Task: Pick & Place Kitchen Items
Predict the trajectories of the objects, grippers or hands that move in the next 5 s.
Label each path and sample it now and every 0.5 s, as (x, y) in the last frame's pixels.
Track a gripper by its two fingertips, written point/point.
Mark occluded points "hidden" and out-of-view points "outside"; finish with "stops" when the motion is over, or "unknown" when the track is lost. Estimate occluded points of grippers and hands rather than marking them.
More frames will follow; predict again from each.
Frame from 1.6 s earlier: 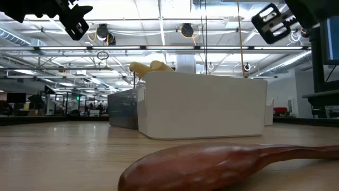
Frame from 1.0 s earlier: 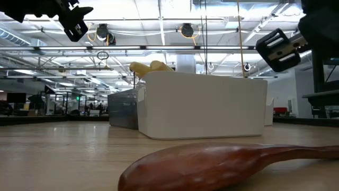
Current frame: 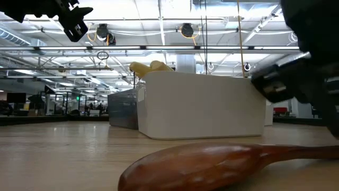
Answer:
brown wooden spoon: (233, 164) (257, 167) (282, 169) (315, 112) hidden hidden (156, 19) (174, 59) (165, 65) (158, 66) (157, 67)
robot's left gripper: (92, 9)/outside (92, 9)/outside (92, 9)/outside (92, 9)/outside (92, 9)/outside (92, 9)/outside (93, 9)/outside (99, 14)/outside stops
robot's right gripper: outside/(331, 116) outside/(325, 187) outside outside outside outside (193, 3)/(193, 5) (184, 49)/(185, 51) (166, 53)/(166, 55) (159, 60)/(161, 62) (158, 58)/(161, 64)

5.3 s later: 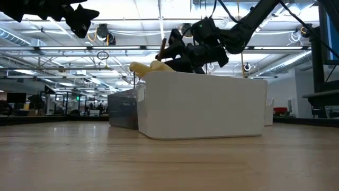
robot's left gripper: (99, 13)/outside (99, 13)/outside (99, 13)/outside (99, 13)/outside (99, 13)/outside outside outside (73, 5)/outside (70, 19)/(52, 8) (83, 51)/(73, 44) (84, 54)/(76, 48)
robot's right gripper: (157, 55)/(160, 61) (155, 54)/(158, 61) (156, 56)/(158, 64) (157, 28)/(157, 36) (169, 6)/(169, 6) (192, 10)/(192, 10) (217, 17)/(217, 17) (244, 25)/(244, 25) (257, 21)/(257, 21) (255, 54)/(255, 54) (257, 71)/(257, 71)

